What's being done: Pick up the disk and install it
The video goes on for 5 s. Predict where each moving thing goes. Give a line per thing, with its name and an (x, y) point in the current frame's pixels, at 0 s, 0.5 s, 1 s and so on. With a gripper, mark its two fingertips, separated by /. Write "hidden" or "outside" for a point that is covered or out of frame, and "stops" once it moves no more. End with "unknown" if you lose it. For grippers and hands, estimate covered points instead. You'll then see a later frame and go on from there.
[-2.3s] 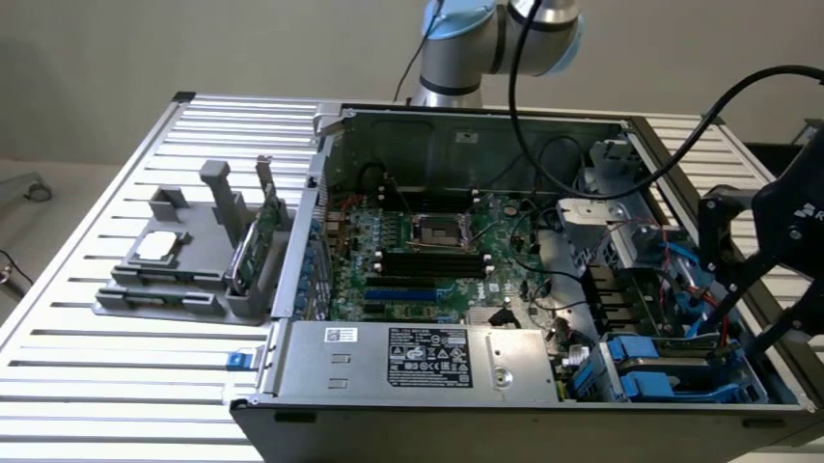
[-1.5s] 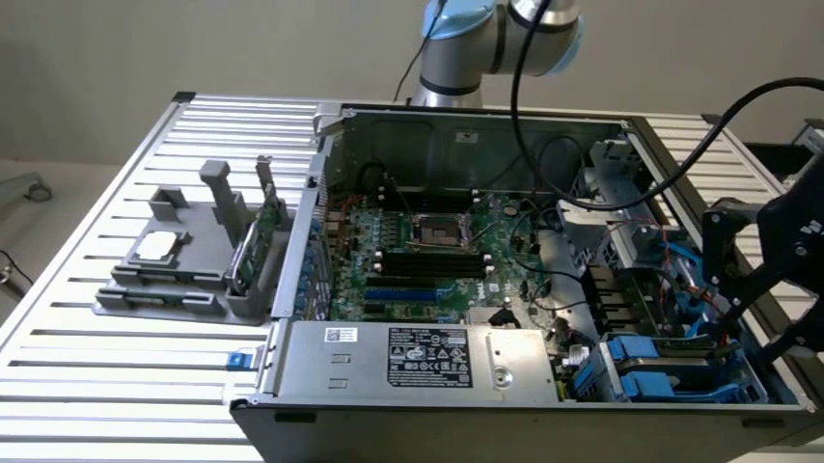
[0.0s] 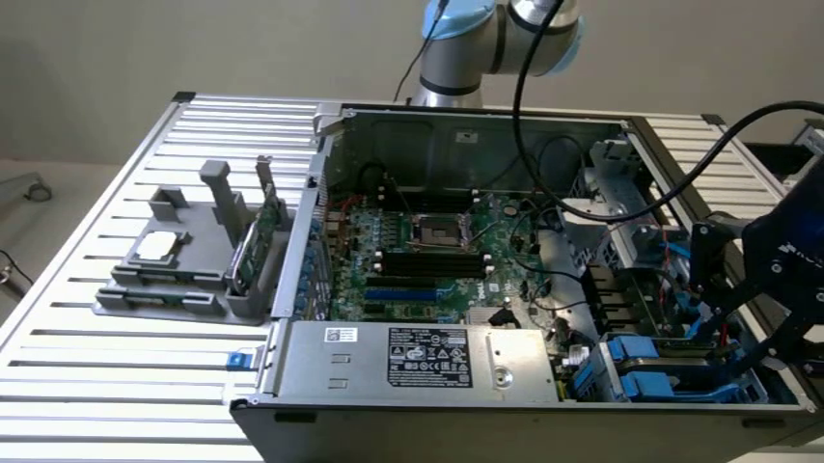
gripper: (737, 365)/(704, 338) (730, 365)/(699, 337) (723, 364)/(694, 336) (726, 365)/(697, 337) (729, 365)/(700, 337) (729, 368)/(701, 339) (729, 370)/(701, 341) (728, 372)/(701, 342) (723, 368)/(707, 350) stops

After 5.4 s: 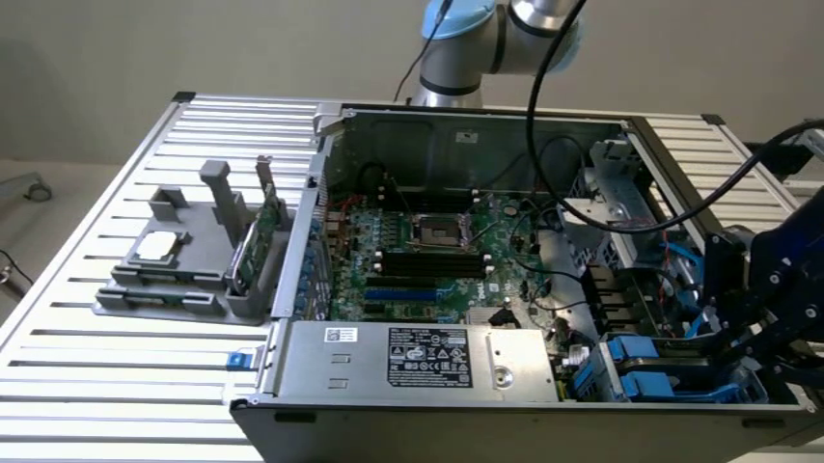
gripper: (719, 361)/(711, 352) (729, 351)/(721, 341) (729, 351)/(720, 342) (722, 350)/(714, 341) (718, 348)/(710, 339) (712, 347)/(705, 338) (706, 345)/(699, 336) (700, 340)/(693, 331) (697, 342)/(691, 333) (694, 336)/(687, 328) (693, 331)/(686, 323)

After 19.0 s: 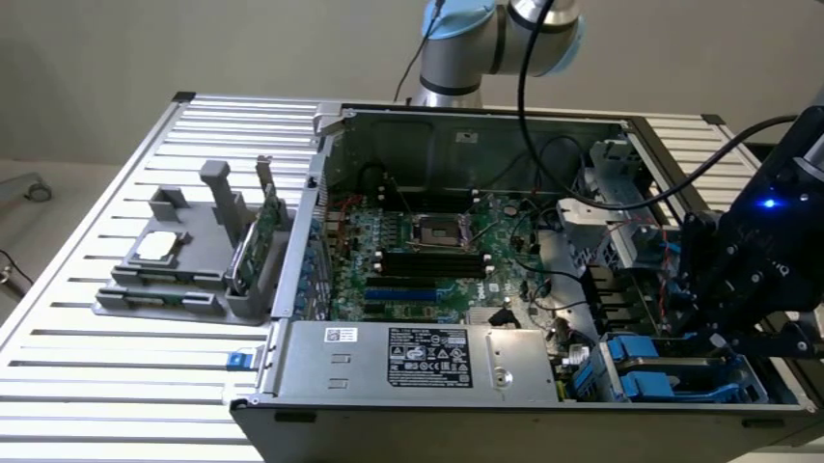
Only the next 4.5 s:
gripper: (699, 347)/(687, 330) (703, 343)/(692, 326) (709, 337)/(697, 320) (715, 332)/(702, 315) (721, 326)/(708, 309) (724, 322)/(711, 305) (713, 320)/(700, 303) (698, 320)/(686, 302) (685, 319)/(674, 302) (678, 317)/(667, 299)

